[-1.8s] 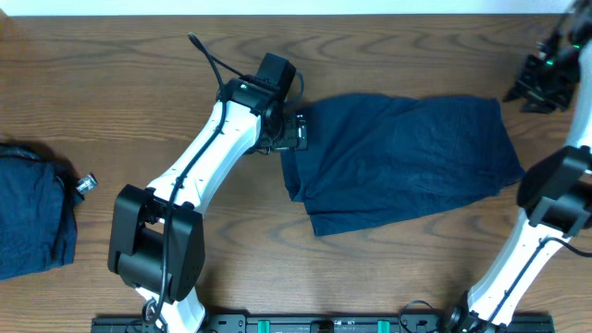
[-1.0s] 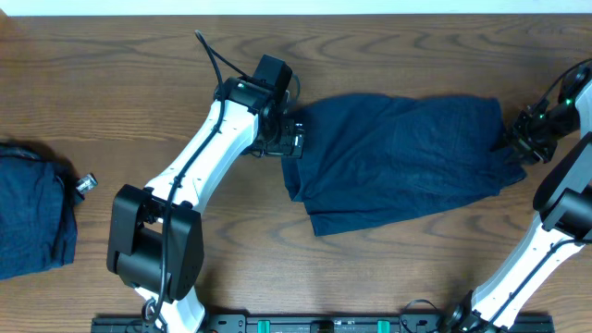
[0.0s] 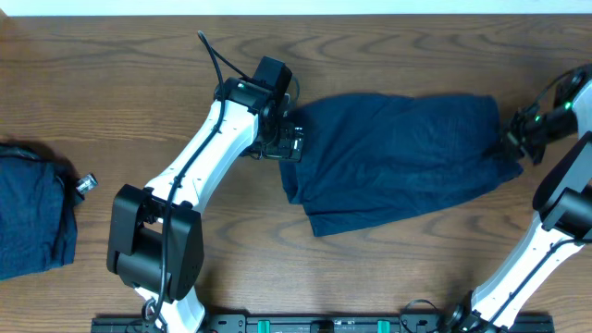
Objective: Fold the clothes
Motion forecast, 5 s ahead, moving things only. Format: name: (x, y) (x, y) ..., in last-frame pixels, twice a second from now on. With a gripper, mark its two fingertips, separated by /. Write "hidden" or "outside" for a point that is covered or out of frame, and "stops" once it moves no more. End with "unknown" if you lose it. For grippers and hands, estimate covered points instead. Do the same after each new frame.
navy blue shorts: (395, 156) (399, 154) (399, 154) (399, 154) (399, 154) (399, 154) (402, 152) (412, 151) (416, 152) (416, 155) (415, 157)
robot's left gripper: (256, 149)/(296, 155) (261, 164)/(291, 170) (308, 198)/(333, 214) (322, 233)/(342, 250) (339, 224)/(344, 229) (333, 220)/(333, 221) (332, 220)/(333, 221) (332, 220)/(333, 221) (332, 220)/(333, 221) (317, 209)/(336, 221) (308, 179)/(342, 192)
robot's right gripper: (487, 152)/(487, 152) (487, 122)/(487, 122) (489, 123)/(489, 123) (490, 123)/(490, 123) (490, 124)/(490, 124) (489, 125)/(489, 125) (516, 98)/(516, 98) (531, 86)/(531, 86) (529, 92)/(550, 107) (514, 81)/(548, 110) (497, 86)/(532, 112)

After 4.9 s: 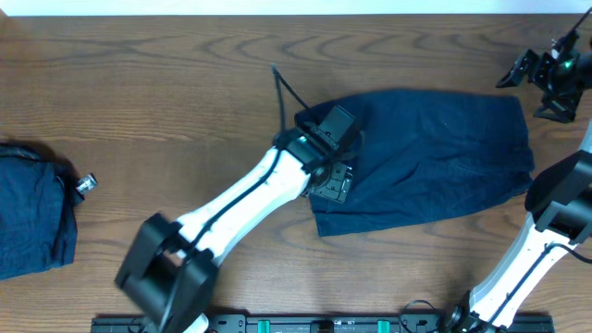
navy blue shorts: (415, 157) (415, 157) (415, 162) (409, 173) (406, 176) (406, 176) (406, 174) (406, 172) (380, 156) (374, 152) (374, 152)
robot's left gripper: (305, 175)/(340, 188) (324, 187)/(354, 198) (345, 200)/(346, 200) (322, 228)/(323, 229) (298, 212)/(327, 222) (289, 190)/(323, 189) (289, 201)/(324, 198) (316, 186)/(316, 186) (280, 138)/(280, 138) (260, 150)/(294, 139) (224, 139)/(269, 134)
robot's right gripper: (500, 85)/(535, 112) (494, 86)/(529, 112) (495, 87)/(528, 111) (497, 88)/(527, 109) (494, 87)/(530, 112) (492, 89)/(528, 113) (491, 88)/(527, 113) (490, 88)/(525, 113) (490, 88)/(525, 113) (493, 91)/(530, 114) (463, 129)/(492, 153)

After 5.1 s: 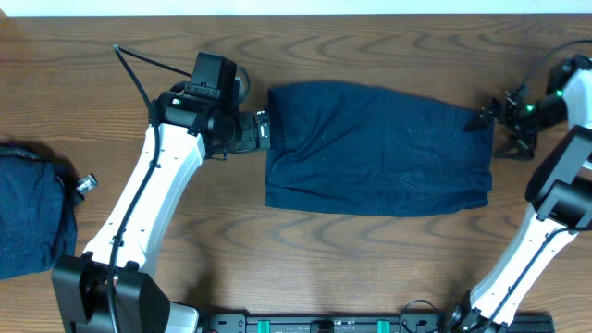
navy blue shorts: (374, 152) (374, 152) (370, 152) (370, 153) (401, 148) (405, 147) (379, 150) (357, 154) (357, 154) (362, 152) (375, 144)
robot's right gripper: (469, 131)/(497, 156) (474, 127)/(493, 152) (457, 127)/(466, 142) (452, 147)/(452, 147) (493, 114)/(493, 114) (456, 97)/(456, 97) (401, 103)/(401, 103) (374, 105)/(374, 105) (396, 92)/(396, 92) (410, 83)/(410, 83) (440, 77)/(440, 77)

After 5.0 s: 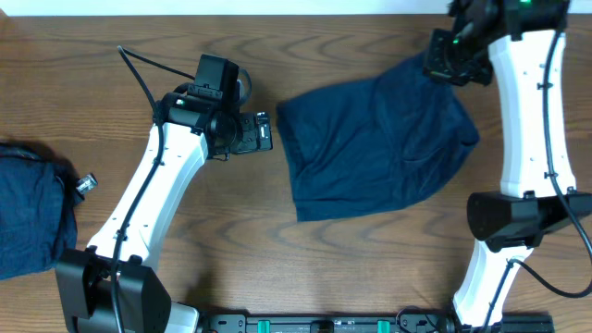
navy blue shorts: (375, 144) (420, 137) (389, 139) (352, 146) (344, 145) (340, 146) (352, 145) (363, 145) (368, 145) (362, 148) (358, 150)
robot's left gripper: (223, 143)/(267, 138) (223, 143)/(267, 138) (224, 142)/(268, 137) (225, 142)/(268, 137) (234, 162)/(273, 158) (236, 165)/(275, 161) (266, 153)/(305, 156) (283, 152)/(322, 157) (283, 152)/(321, 157) (274, 160)/(313, 158) (233, 147)/(274, 134)
robot's right gripper: (440, 77)/(440, 77) (480, 75)/(480, 75) (420, 75)/(420, 75) (395, 89)/(395, 89) (376, 88)/(376, 88) (367, 92)/(367, 92) (395, 93)/(395, 93) (434, 78)/(434, 78) (377, 83)/(377, 83) stops

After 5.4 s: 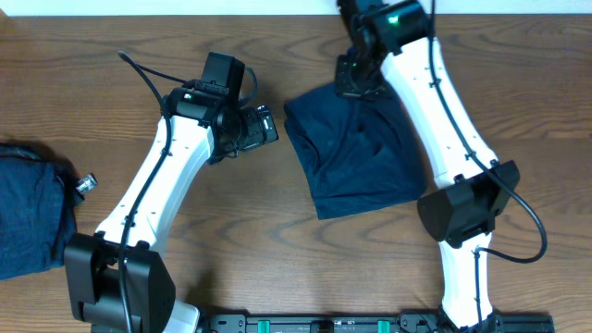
navy blue shorts: (357, 151) (356, 151) (358, 150) (361, 148) (378, 146) (404, 143) (401, 145) (395, 145) (382, 145) (370, 144) (366, 143)
robot's left gripper: (229, 147)/(271, 133) (227, 149)/(269, 135) (271, 153)/(310, 145) (311, 168)/(343, 162) (352, 171)/(379, 170) (361, 178)/(382, 171) (360, 178)/(380, 169) (357, 176)/(377, 165) (342, 163)/(360, 149) (325, 166)/(340, 155) (333, 163)/(348, 155)
robot's right gripper: (349, 96)/(354, 96) (308, 96)/(335, 97) (375, 78)/(418, 88) (395, 85)/(438, 93) (395, 90)/(439, 97) (405, 98)/(449, 104) (455, 124)/(488, 138) (445, 150)/(474, 164) (429, 156)/(458, 168) (415, 156)/(446, 166) (412, 155)/(443, 165)

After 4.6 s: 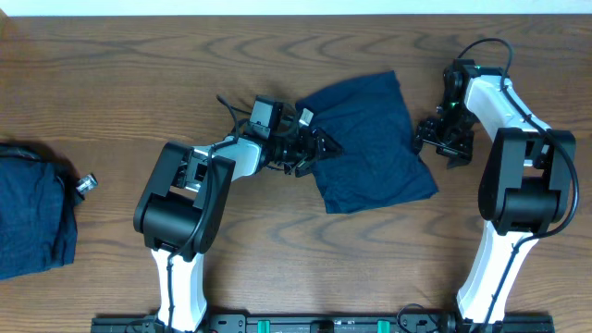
navy blue shorts: (367, 144) (366, 143) (360, 141) (336, 133) (279, 121) (172, 112) (73, 117) (26, 148) (11, 128) (3, 125) (5, 149)
robot's left gripper: (326, 166)/(341, 155) (335, 162)/(346, 156) (338, 161)/(339, 160) (316, 140)/(317, 139) (260, 112)/(261, 111) (139, 73)/(140, 72) (22, 101)/(23, 100) outside outside outside outside
robot's right gripper: (415, 156)/(446, 166) (411, 155)/(442, 165) (410, 155)/(439, 165) (430, 156)/(433, 158) (429, 157)/(429, 157) (427, 157)/(427, 157) (413, 160)/(413, 160) (400, 164)/(400, 164) (393, 164)/(393, 164) stops

